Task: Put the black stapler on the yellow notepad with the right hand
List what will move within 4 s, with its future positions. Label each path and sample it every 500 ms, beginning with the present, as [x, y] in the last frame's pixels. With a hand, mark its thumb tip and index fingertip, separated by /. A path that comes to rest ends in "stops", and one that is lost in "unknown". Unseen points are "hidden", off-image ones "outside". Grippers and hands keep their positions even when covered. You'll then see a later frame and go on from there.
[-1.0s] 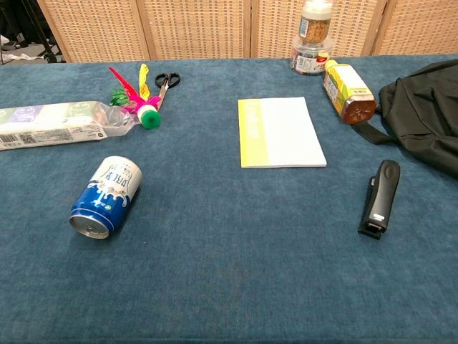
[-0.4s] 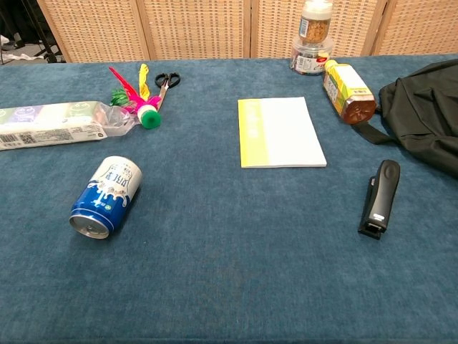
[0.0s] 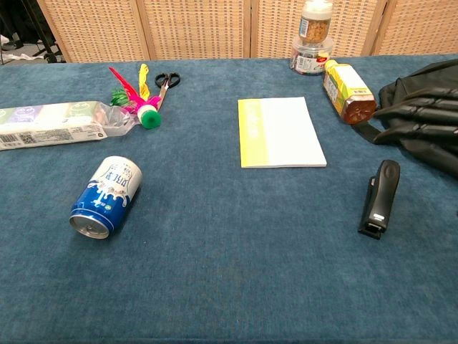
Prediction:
black stapler: [380, 199] [380, 199] [377, 194] [345, 115] [291, 91] [266, 110] [268, 123] [273, 127] [273, 127]
right robot hand: [457, 183]/[374, 140] [413, 215]/[349, 186] [384, 206]/[356, 201] [350, 128]/[322, 121] [290, 100]/[266, 91] [263, 118]/[240, 109] [266, 130]/[245, 120] [282, 129]/[240, 103] outside

